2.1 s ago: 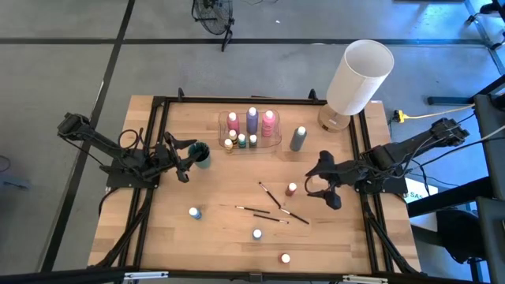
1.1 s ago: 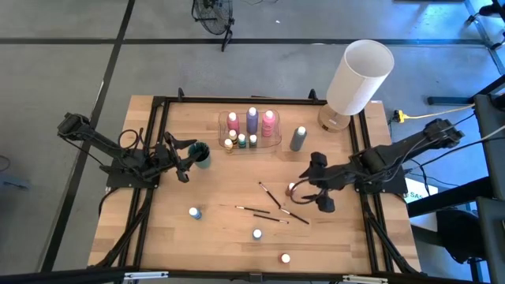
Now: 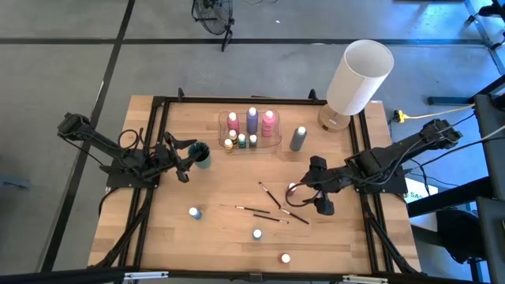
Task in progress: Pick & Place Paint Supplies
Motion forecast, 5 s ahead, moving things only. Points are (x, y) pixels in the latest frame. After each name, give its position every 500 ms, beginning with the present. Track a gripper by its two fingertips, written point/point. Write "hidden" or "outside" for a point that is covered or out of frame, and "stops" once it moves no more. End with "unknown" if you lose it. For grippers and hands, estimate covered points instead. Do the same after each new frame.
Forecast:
robot's right gripper: (302, 202)/(301, 182) (302, 201)/(300, 181) (298, 197)/(296, 178) (293, 200)/(290, 180) (297, 195)/(296, 176) (296, 196)/(296, 178) (293, 197)/(292, 179) stops

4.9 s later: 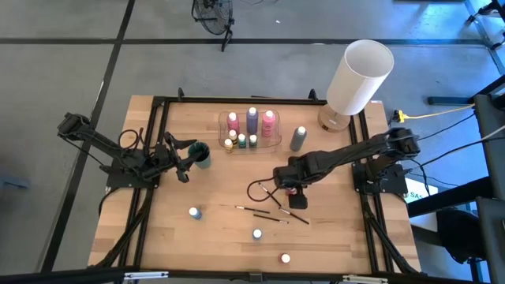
robot's right gripper: (291, 198)/(291, 180) (291, 199)/(291, 181) (291, 199)/(291, 181) (291, 198)/(290, 180) (291, 197)/(290, 181) (291, 194)/(291, 184) (291, 193)/(291, 185) (291, 194)/(291, 186) (291, 194)/(291, 186) (294, 193)/(294, 185) (279, 176)/(280, 168)

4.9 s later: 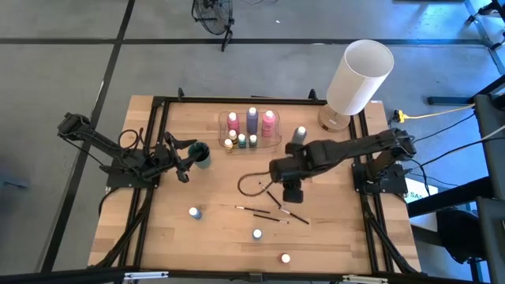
robot's right gripper: (284, 181)/(285, 173) (272, 142)/(277, 136) (265, 128)/(271, 123) (273, 128)/(278, 122) (271, 132)/(275, 127) (270, 132)/(274, 127) (269, 133)/(274, 128) (268, 135)/(273, 130) (264, 137)/(269, 132) stops

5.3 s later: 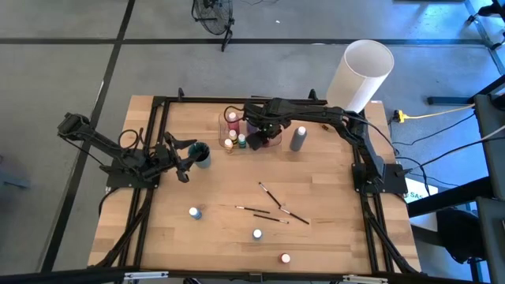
robot's right gripper: (263, 141)/(269, 137) (262, 141)/(268, 138) (261, 142)/(267, 139) (261, 143)/(268, 139) (262, 144)/(269, 140) (261, 146)/(271, 141) (262, 143)/(272, 137) (263, 143)/(272, 136) (265, 144)/(271, 133) (304, 146)/(313, 132) (322, 155)/(330, 143)

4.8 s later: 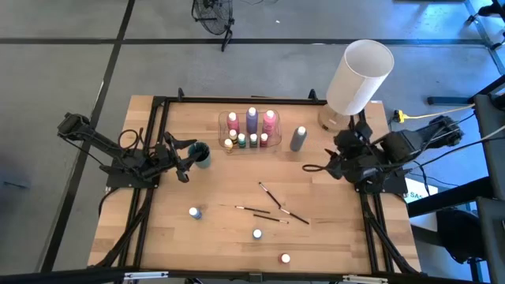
robot's left gripper: (198, 141)/(202, 152) (198, 141)/(202, 152) (198, 141)/(202, 152) (198, 141)/(202, 152) (201, 144)/(205, 156) (201, 142)/(205, 154) (204, 137)/(209, 147) (217, 142)/(219, 155) (233, 144)/(235, 157) (238, 168)/(237, 180) (240, 189)/(237, 201)
robot's right gripper: (325, 150)/(334, 138) (317, 151)/(324, 138) (318, 144)/(326, 132) (322, 134)/(332, 123) (320, 133)/(330, 122) (321, 128)/(331, 117) (318, 131)/(327, 119) (327, 134)/(335, 122) (330, 137)/(338, 126) (328, 141)/(335, 130) (327, 144)/(334, 133)

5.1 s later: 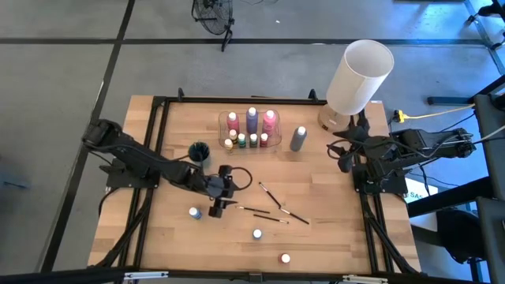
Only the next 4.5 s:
robot's left gripper: (240, 190)/(238, 202) (235, 190)/(232, 202) (237, 193)/(234, 204) (238, 203)/(236, 215) (240, 202)/(237, 213) stops
robot's right gripper: (327, 145)/(333, 134) (325, 149)/(330, 138) (324, 149)/(329, 137) (323, 152)/(328, 140) (322, 155)/(326, 144) (322, 159)/(325, 147) (322, 163)/(324, 151) stops

